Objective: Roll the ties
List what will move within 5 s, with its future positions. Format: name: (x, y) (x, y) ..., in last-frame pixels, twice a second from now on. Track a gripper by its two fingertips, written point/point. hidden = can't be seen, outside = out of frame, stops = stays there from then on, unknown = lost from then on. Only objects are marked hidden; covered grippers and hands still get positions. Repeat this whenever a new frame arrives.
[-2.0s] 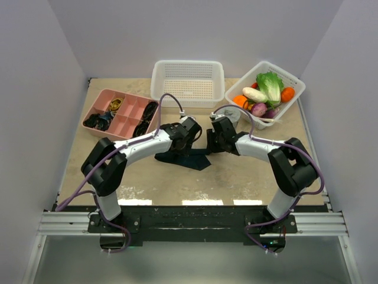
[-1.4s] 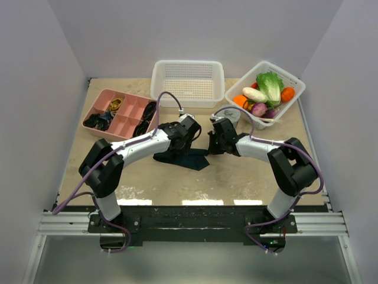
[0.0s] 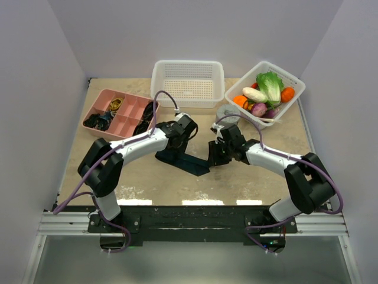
dark teal tie: (182, 162) (182, 162) (181, 159) (182, 157) (183, 156) (182, 157) (179, 157) (179, 157) (180, 156) (179, 155) (170, 153)
robot's left gripper: (162, 144)/(177, 148) (158, 142)/(174, 145) (157, 140)/(172, 141) (153, 142)/(168, 141) (151, 145)/(166, 144) (148, 148)/(162, 145) (152, 154)/(165, 151) (157, 154)/(167, 151) (158, 151)/(167, 149) (160, 144)/(170, 144) (149, 145)/(160, 145)
robot's right gripper: (207, 164)/(212, 163) (205, 160)/(205, 160) (194, 173)/(194, 173) (201, 167)/(201, 167) (188, 153)/(188, 153) (173, 152)/(173, 152) (173, 154)/(173, 154) (174, 156)/(174, 156) (174, 156)/(174, 156) (173, 152)/(174, 152) (184, 148)/(184, 148)

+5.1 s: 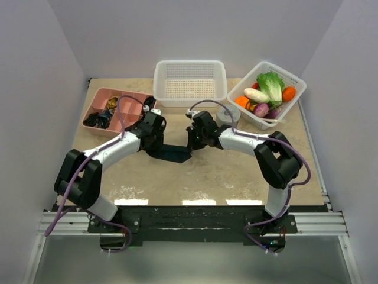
dark teal tie: (168, 153) (167, 153) (169, 153) (171, 153) (173, 153) (172, 152) (172, 151) (172, 151) (174, 151) (174, 151) (177, 151)
robot's left gripper: (147, 144)/(159, 145) (147, 143)/(158, 146) (154, 145)/(164, 150) (157, 147)/(170, 154) (165, 146)/(180, 152) (156, 135)/(174, 138) (147, 144)/(163, 142) (149, 151)/(164, 148) (152, 152)/(166, 149) (161, 150)/(172, 147) (168, 151)/(175, 149)
robot's right gripper: (188, 147)/(188, 147) (197, 144)/(197, 144) (202, 148)/(203, 148) (203, 149)/(203, 149) (202, 149)/(202, 149) (193, 143)/(193, 143) (168, 145)/(168, 145) (169, 148)/(169, 148) (174, 151)/(174, 151) (175, 152)/(175, 151) (178, 150)/(179, 150)

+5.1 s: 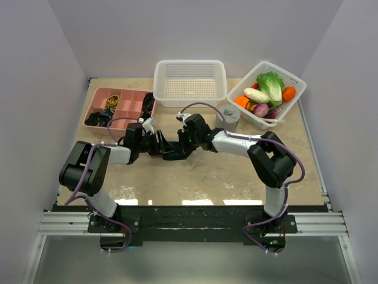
dark teal tie: (178, 151) (179, 151) (180, 152) (179, 152) (179, 151) (178, 149) (182, 151) (186, 153) (188, 155) stops
robot's left gripper: (168, 151)/(175, 149) (171, 150)/(176, 149) (172, 154)/(179, 152) (173, 153)/(182, 151) (176, 152)/(181, 151) (173, 147)/(179, 147) (175, 144)/(179, 145) (184, 151)/(187, 154) (184, 152)/(186, 156) stops
robot's right gripper: (179, 150)/(179, 150) (185, 145)/(185, 145) (190, 150)/(191, 150) (186, 154)/(186, 154) (187, 153)/(187, 153) (191, 136)/(200, 133) (182, 139)/(192, 131) (180, 143)/(187, 131) (182, 150)/(184, 140) (186, 155)/(187, 143) (187, 158)/(188, 147)

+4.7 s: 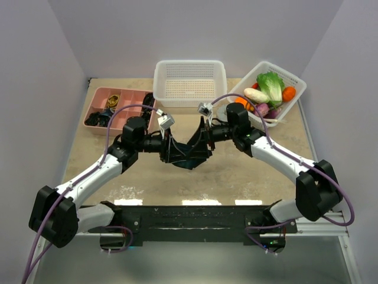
dark teal tie: (190, 156) (188, 155) (189, 153) (190, 152) (185, 143) (180, 131) (184, 124) (187, 125) (188, 124) (190, 123) (185, 118)
pink divided tray: (120, 111) (120, 111) (120, 111) (120, 111) (120, 111) (120, 111) (120, 111) (120, 111) (128, 119) (136, 127) (139, 130)
robot's left gripper: (187, 153)/(189, 158) (186, 152)/(188, 157) (187, 148)/(189, 153) (183, 145)/(188, 152) (169, 126)/(185, 134) (140, 107)/(159, 106) (132, 114)/(140, 112) (129, 123)/(130, 123) (141, 130)/(141, 130) (165, 130)/(165, 130) (150, 114)/(161, 110)
robot's right gripper: (186, 156)/(187, 145) (187, 158)/(188, 149) (186, 160)/(187, 155) (185, 159)/(186, 157) (182, 155)/(183, 154) (175, 136)/(177, 134) (181, 130)/(185, 129) (184, 131)/(187, 130) (186, 131)/(189, 129) (187, 129)/(191, 128) (187, 127)/(190, 126)

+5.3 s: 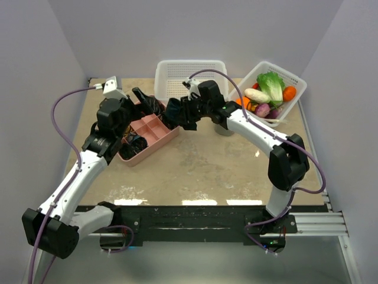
dark teal tie: (178, 112) (168, 110) (157, 110) (155, 112) (159, 117) (159, 120) (158, 123) (158, 124) stops
robot's left gripper: (134, 104)/(153, 98) (131, 108)/(150, 102) (127, 111)/(147, 104) (122, 113)/(143, 106) (123, 113)/(143, 107) (125, 117)/(145, 110) (125, 118)/(146, 112) (126, 119)/(147, 113) stops
robot's right gripper: (177, 120)/(180, 118) (166, 113)/(170, 111) (152, 115)/(156, 114) (153, 120)/(156, 119) (158, 124)/(162, 123) (159, 128)/(163, 126) (159, 131)/(163, 129) (155, 130)/(159, 128) (154, 132)/(161, 129) (150, 129)/(164, 123) (158, 126)/(159, 126)

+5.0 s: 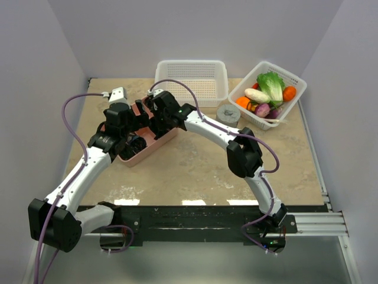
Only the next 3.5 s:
dark teal tie: (158, 127) (159, 127) (159, 127) (158, 127) (154, 124) (147, 120) (141, 116) (139, 115)
pink divided tray: (138, 130) (139, 130) (139, 130) (139, 130) (136, 126) (131, 118) (127, 112) (126, 111)
robot's left gripper: (127, 121)/(147, 115) (127, 121)/(147, 115) (134, 122)/(151, 120) (159, 146)/(159, 146) (154, 157)/(154, 157) (134, 149)/(134, 149) (111, 145)/(111, 145) (107, 132)/(122, 125)
robot's right gripper: (158, 126)/(159, 126) (162, 132)/(162, 132) (160, 130)/(162, 129) (167, 107)/(182, 102) (174, 109)/(192, 104) (180, 108)/(199, 103) (182, 109)/(200, 104) (185, 108)/(205, 103)

